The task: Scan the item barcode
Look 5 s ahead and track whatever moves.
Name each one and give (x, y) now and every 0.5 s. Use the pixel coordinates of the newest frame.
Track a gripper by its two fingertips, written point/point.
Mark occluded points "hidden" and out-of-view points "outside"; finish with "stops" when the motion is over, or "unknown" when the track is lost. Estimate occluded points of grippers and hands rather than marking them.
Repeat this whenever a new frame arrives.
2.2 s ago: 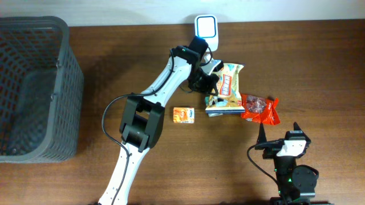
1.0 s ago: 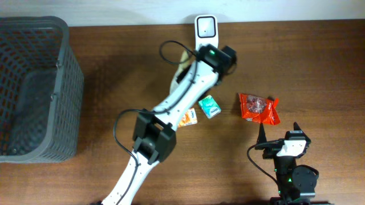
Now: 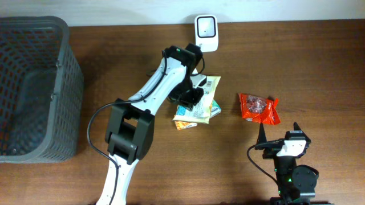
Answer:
robot's left gripper: (193, 110)/(193, 110) (210, 117)/(210, 117) (210, 112)/(210, 112) (190, 104)/(190, 104) (212, 126)/(212, 126) (209, 72)/(209, 72) (213, 93)/(213, 93) (195, 121)/(195, 121) (186, 91)/(191, 92) (186, 95)/(207, 111) (200, 109)/(217, 128)

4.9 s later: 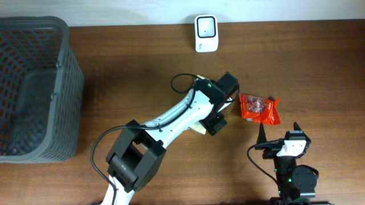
yellow snack bag: (200, 104) (203, 104) (210, 102) (219, 95) (204, 94) (201, 94) (201, 94) (201, 94) (201, 94) (199, 95) (197, 96)
teal tissue pack: hidden hidden (210, 112) (210, 112) hidden hidden hidden hidden hidden hidden (202, 108)
robot's left gripper: (196, 109)/(213, 128) (196, 112)/(206, 123) (219, 103)/(219, 103) (218, 111)/(218, 111) (180, 95)/(190, 96) (140, 61)/(160, 64) (101, 56)/(136, 52) (108, 59)/(141, 55) (108, 65)/(139, 59) stops
robot's right gripper: (263, 124)/(293, 124) (263, 124)/(293, 124) (263, 124)/(293, 124) (263, 124)/(293, 124) (263, 124)/(293, 124) (263, 124)/(293, 124) (236, 139)/(255, 123) (250, 99)/(272, 99) (204, 73)/(220, 81) (199, 91)/(219, 98) (200, 93)/(207, 95)

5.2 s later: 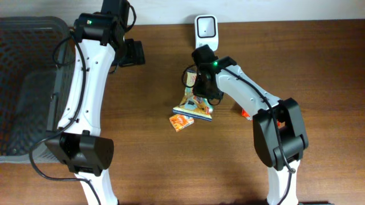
yellow snack bag: (196, 97) (211, 54) (209, 34) (302, 60) (345, 106) (351, 117) stops
robot's left gripper: (106, 66)/(137, 61) (106, 65)/(137, 60) (106, 64)/(137, 59) (106, 64)/(137, 59) (106, 65)/(137, 60) (139, 82)/(167, 80) (182, 100)/(204, 105) (190, 101)/(200, 103) (250, 99)/(252, 100) (211, 100)/(211, 100) (131, 66)/(160, 67)
robot's right gripper: (205, 95)/(205, 95) (220, 46)/(220, 46) (216, 31)/(216, 31) (324, 45)/(324, 46) outside (339, 71)/(354, 99) (289, 62)/(312, 81) (273, 93)/(273, 93) (296, 102)/(296, 102) (288, 99)/(289, 99) (252, 106)/(252, 106)

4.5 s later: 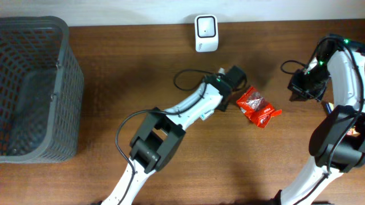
red snack packet: (258, 107) (255, 106) (231, 109) (211, 110) (205, 110) (206, 111) (208, 113) (209, 115) stops
teal tissue pack: (202, 108) (202, 108) (196, 111) (185, 115) (180, 118) (178, 119) (176, 120) stops
orange tissue pack: hidden (181, 120) (178, 121) (168, 124) (163, 126) (161, 126) (158, 127) stops
robot's left gripper: (211, 100)/(211, 100) (131, 66)/(160, 67) (114, 70)/(143, 69) stops
robot's right gripper: (288, 99)/(289, 99) (252, 106)/(252, 106) (215, 102)/(215, 102) (203, 104)/(203, 104) (215, 98)/(215, 98) (213, 103)/(213, 103) (207, 117)/(207, 117) (228, 121)/(228, 121) (211, 122)/(211, 122) (203, 106)/(218, 107) (199, 109)/(211, 114)

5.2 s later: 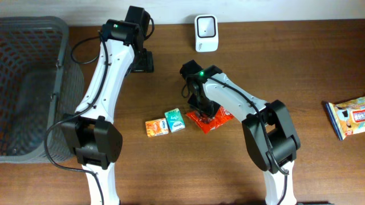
red snack packet: (209, 116) (196, 104) (196, 104) (196, 104) (202, 102) (190, 90) (172, 76) (155, 61) (147, 70) (170, 92) (176, 97)
robot's left gripper: (114, 70)/(143, 69) (114, 70)/(143, 69) (152, 88)/(177, 85) (171, 107)/(186, 105) (185, 110)/(187, 110) (179, 105)/(199, 104) (207, 113)/(207, 113) (159, 82)/(159, 82) (143, 85)/(143, 85) (171, 101)/(179, 109) (165, 89)/(181, 92)
robot's right gripper: (201, 110)/(210, 114) (190, 105)/(200, 107) (230, 63)/(259, 72) (242, 60)/(270, 71) stops

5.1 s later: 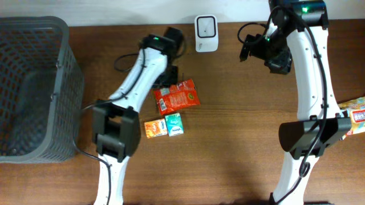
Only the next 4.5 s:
red snack packet: (176, 97) (184, 102) (186, 102) (186, 102) (173, 106) (176, 106) (182, 106) (194, 107) stops
orange tissue pack: (156, 128) (156, 128) (156, 128) (156, 128) (149, 132) stops
robot's left gripper: (161, 87)/(165, 87) (174, 93)/(179, 93) (125, 64)/(154, 62) (113, 67)/(143, 63) (113, 67)/(143, 63) (120, 74)/(148, 71) (166, 108)/(172, 106) (178, 107)/(184, 106) (177, 107)/(183, 106) (163, 103)/(179, 100)
robot's right gripper: (242, 61)/(270, 71) (242, 61)/(270, 71) (238, 48)/(264, 59) (189, 99)/(212, 100) (193, 103)/(194, 104) (205, 90)/(209, 90) (215, 85)/(228, 87) (205, 97)/(225, 102) (193, 103)/(211, 109) (206, 105)/(207, 106)

